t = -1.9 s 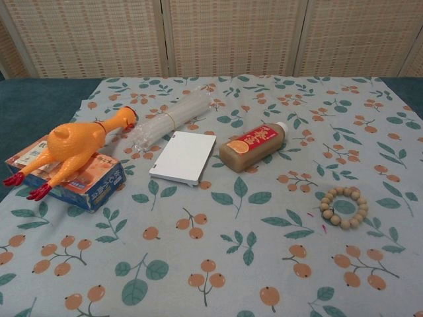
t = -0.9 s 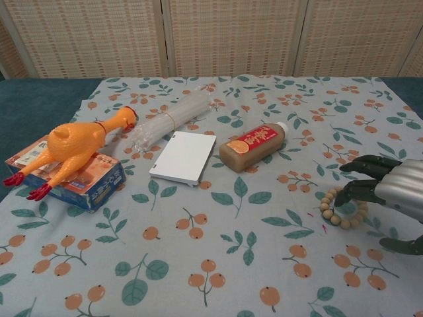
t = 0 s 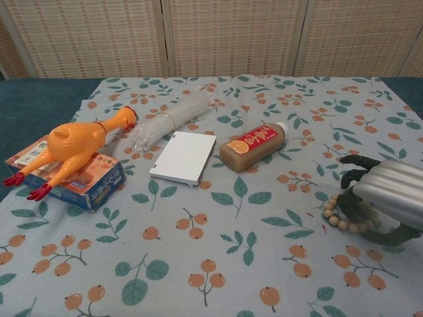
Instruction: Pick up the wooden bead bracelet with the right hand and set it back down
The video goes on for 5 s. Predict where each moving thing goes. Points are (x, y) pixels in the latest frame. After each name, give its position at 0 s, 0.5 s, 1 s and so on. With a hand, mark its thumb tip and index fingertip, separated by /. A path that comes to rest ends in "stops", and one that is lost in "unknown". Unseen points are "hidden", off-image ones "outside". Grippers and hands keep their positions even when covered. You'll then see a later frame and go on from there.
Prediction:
wooden bead bracelet: (351, 213) (339, 195) (312, 139) (306, 109) (313, 108) (308, 121) (307, 127) (312, 128) (312, 135) (313, 139) (318, 137)
right robot hand: (360, 232)/(359, 221) (340, 202)/(346, 194) (318, 124)/(319, 130) (317, 84)/(313, 91) (332, 82)/(314, 83) (342, 76)/(303, 95) (336, 99)/(308, 102) (340, 116)/(321, 105) (337, 118)/(316, 114) (338, 103)/(317, 119) (338, 105)/(325, 120)

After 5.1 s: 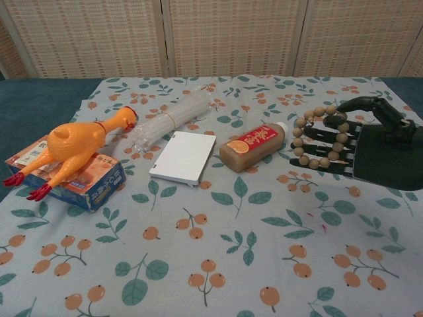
wooden bead bracelet: (320, 137) (320, 135) (316, 126) (313, 125) (309, 141) (298, 143) (307, 153) (325, 164) (338, 192) (345, 195) (346, 196)
right robot hand: (337, 109)/(327, 120) (332, 114)/(325, 119) (332, 106)/(323, 112) (330, 105)/(320, 110) (322, 121)/(314, 127) (314, 123)/(280, 132) (290, 160)/(296, 146) (323, 170)/(324, 161) (348, 167)/(336, 182) (373, 171)/(334, 129) (376, 170)/(336, 112)

